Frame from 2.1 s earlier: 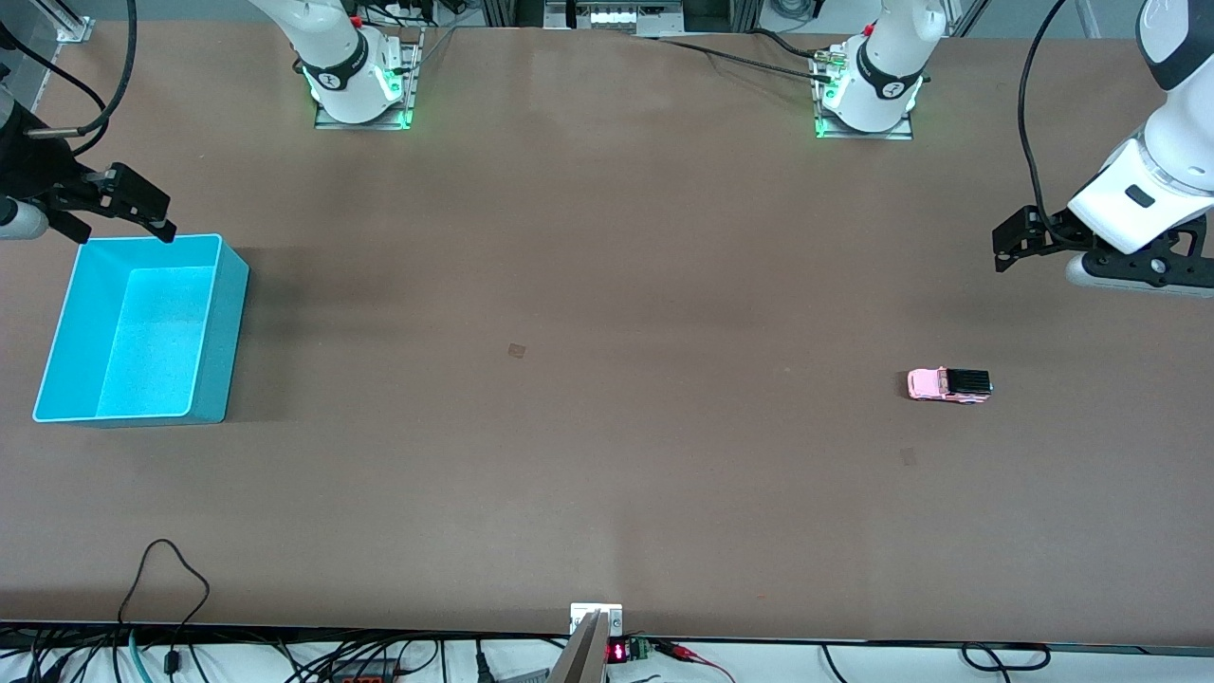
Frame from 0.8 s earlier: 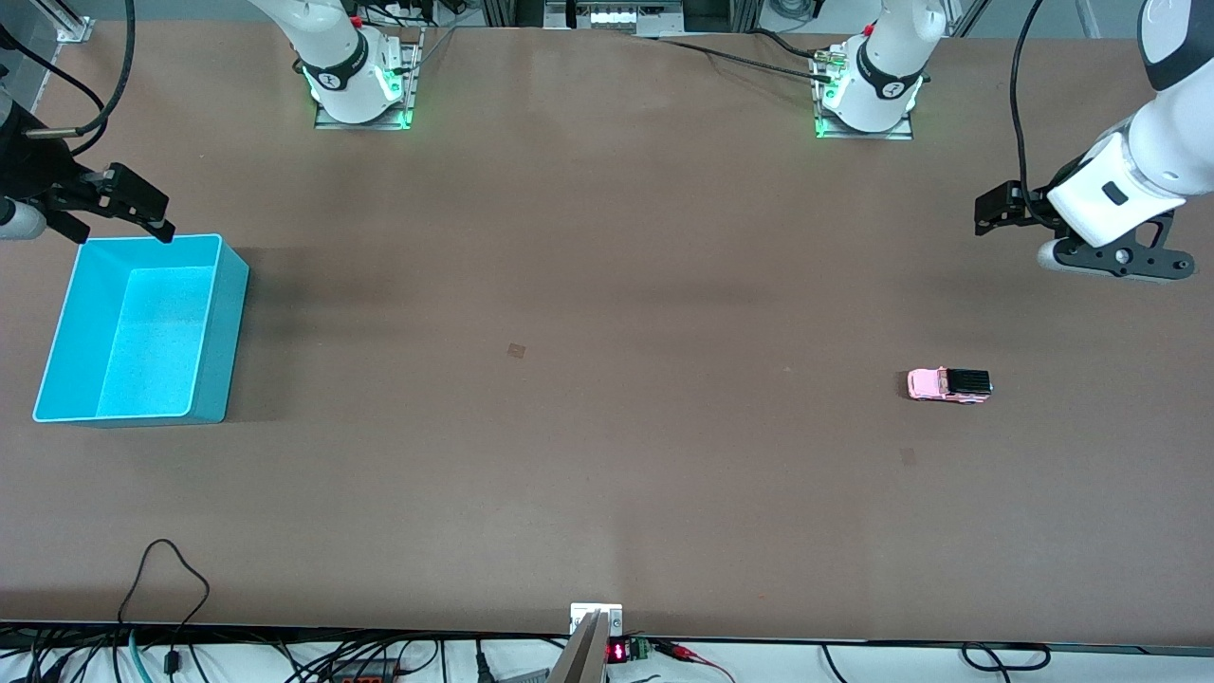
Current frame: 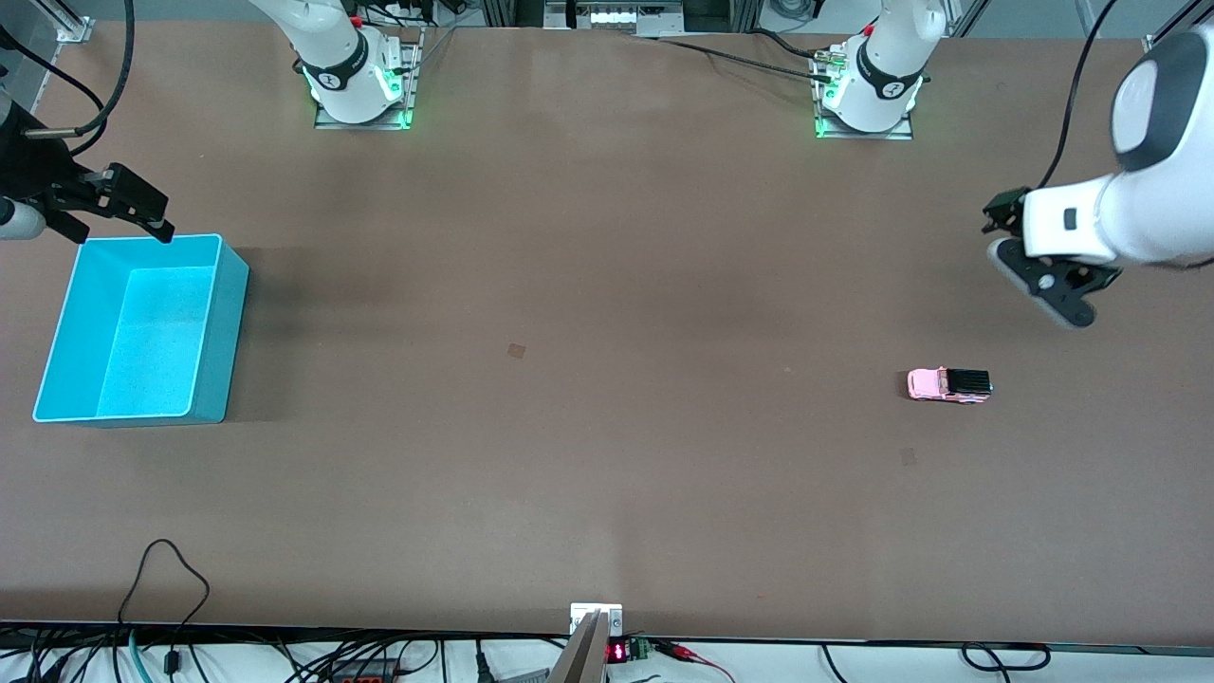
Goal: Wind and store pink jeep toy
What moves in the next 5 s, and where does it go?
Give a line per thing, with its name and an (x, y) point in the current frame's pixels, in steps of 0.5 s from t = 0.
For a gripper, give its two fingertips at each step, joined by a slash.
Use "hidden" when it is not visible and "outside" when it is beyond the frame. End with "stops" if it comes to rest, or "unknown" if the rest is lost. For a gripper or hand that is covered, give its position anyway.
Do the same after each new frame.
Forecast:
pink toy jeep: (948, 385) (948, 385) (948, 385) (948, 385) (948, 385) (951, 385) (975, 385) (1031, 383) (1061, 381) (1077, 381) (1077, 380)
robot's left gripper: (991, 228)/(1041, 273) (993, 325)/(1013, 381) (975, 361)/(985, 412) (963, 360)/(972, 408) (954, 371)/(959, 404) (951, 375)/(954, 401) (973, 373)/(978, 399) (1039, 371)/(1043, 397) (1072, 370)/(1077, 396) (1091, 370)/(1096, 395) (1083, 358)/(1088, 393)

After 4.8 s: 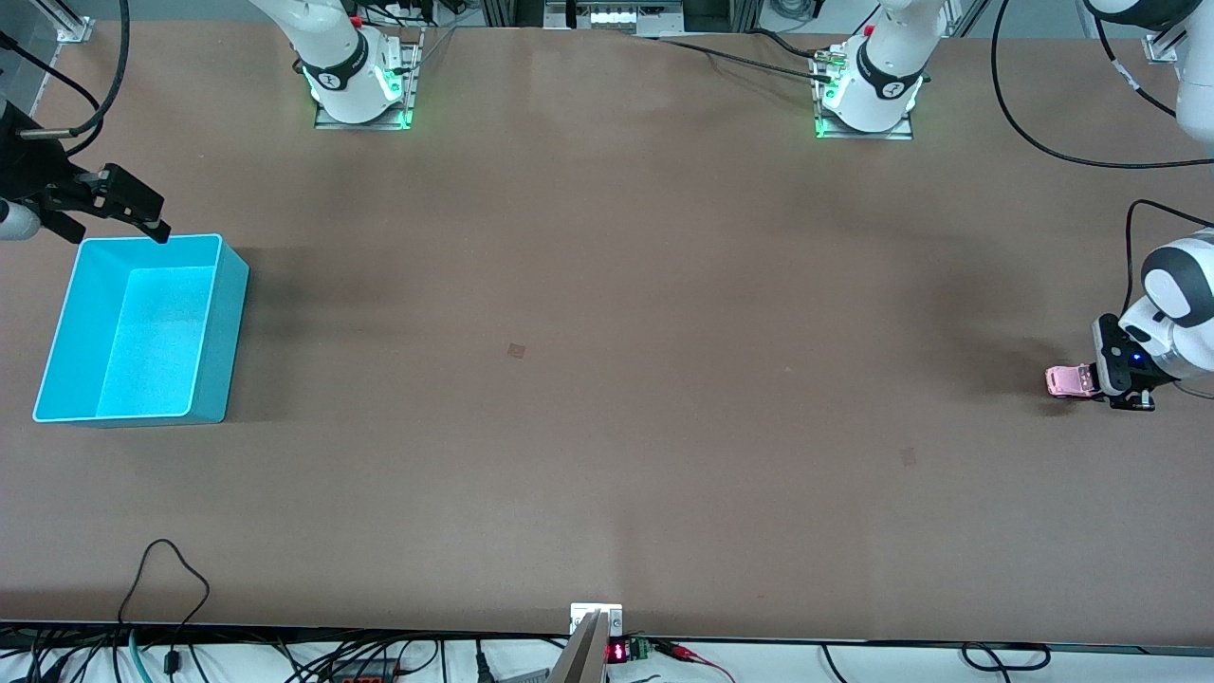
pink toy jeep: (1085, 381) (1068, 378) (1001, 379) (909, 379) (787, 379) (652, 378) (512, 375) (395, 371) (311, 368) (266, 366) (266, 366)
robot's left gripper: (1093, 370)/(1098, 395) (1081, 351)/(1085, 399) (1079, 351)/(1083, 401) (1059, 322)/(1074, 377) (1001, 289)/(1033, 342) (997, 275)/(1054, 318) (1016, 276)/(1091, 287) (1023, 268)/(1098, 270) (1014, 255)/(1089, 258) stops
robot's right gripper: (85, 238)/(162, 237) (83, 238)/(162, 237) (83, 238)/(161, 237) (83, 238)/(161, 237) (83, 238)/(161, 237) (83, 238)/(161, 237) (81, 238)/(160, 237) (80, 238)/(158, 238) (111, 256)/(184, 251) (167, 302)/(223, 264) (205, 372)/(232, 319)

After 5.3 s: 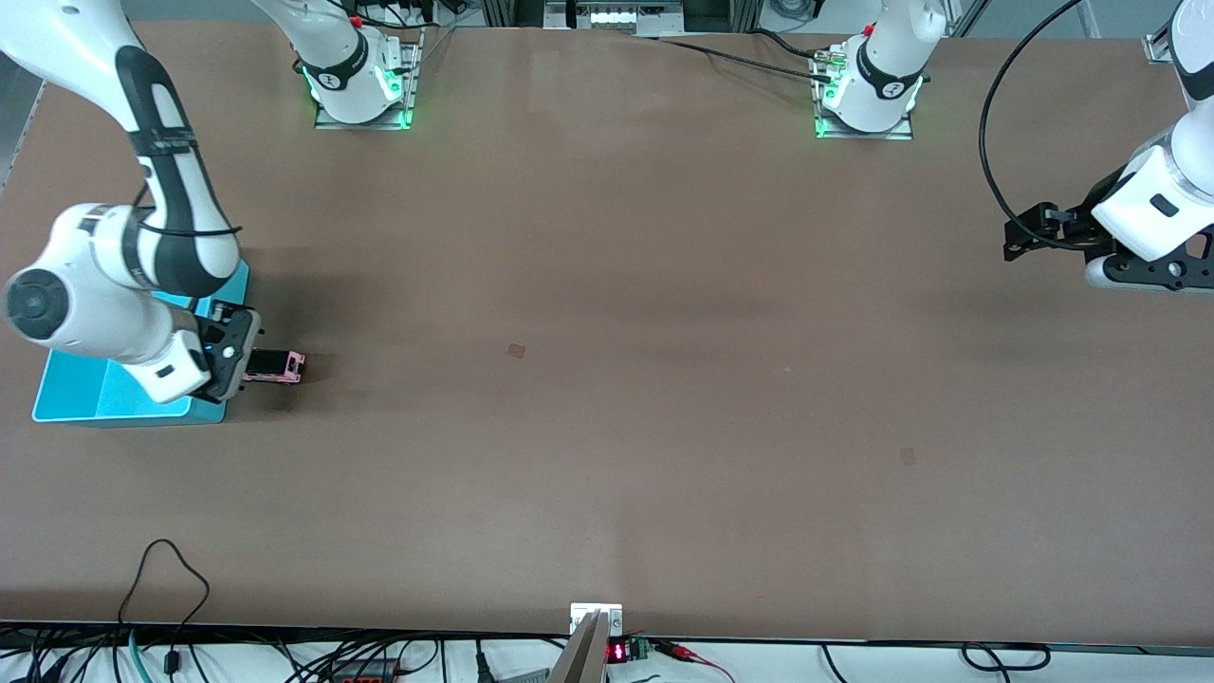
pink toy jeep: (266, 366) (267, 367) (268, 367) (269, 368) (251, 378) (207, 363) (151, 331) (158, 318) (170, 321) (177, 326) (180, 328)
robot's right gripper: (239, 385)/(257, 334) (253, 385)/(268, 336) (257, 381)/(266, 344) (260, 383)/(268, 357) (231, 391)/(249, 366) (189, 367)/(218, 350) (122, 333)/(153, 328) (141, 317)/(168, 316) (160, 318)/(187, 316) (124, 327)/(175, 323) (101, 337)/(163, 323)

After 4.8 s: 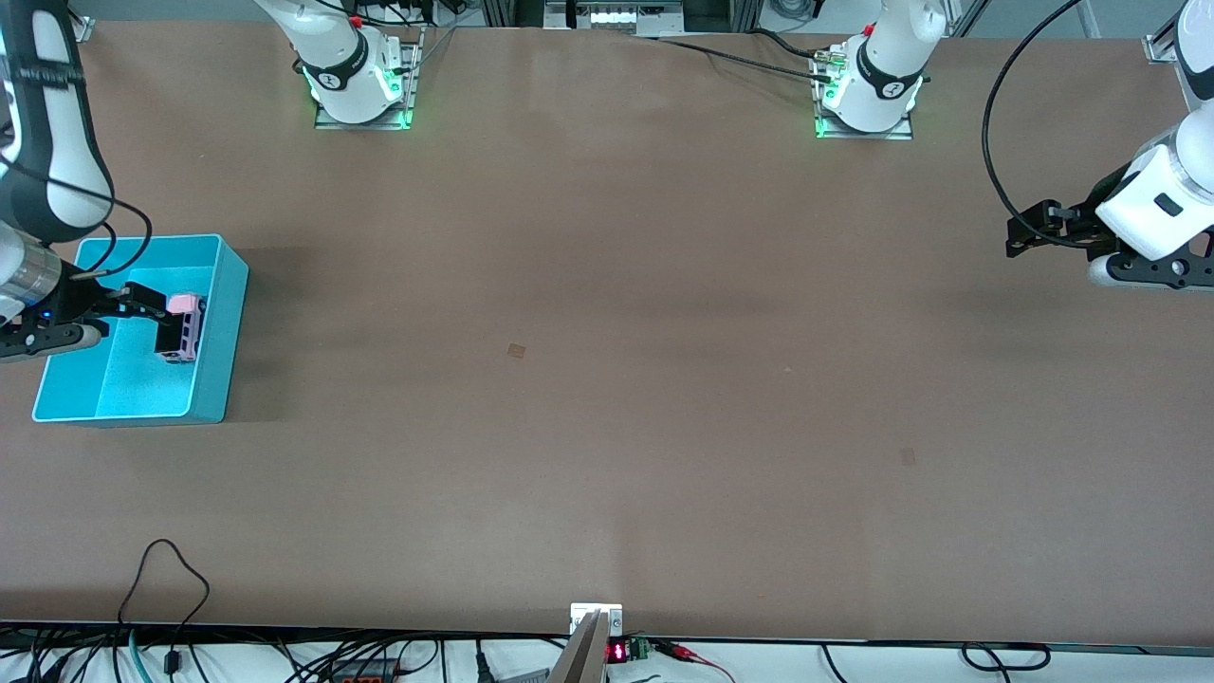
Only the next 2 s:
robot's right gripper: (109, 332)/(166, 321) (99, 336)/(165, 318) (120, 308)/(193, 298) (94, 235)/(172, 233) (112, 212)/(188, 211)

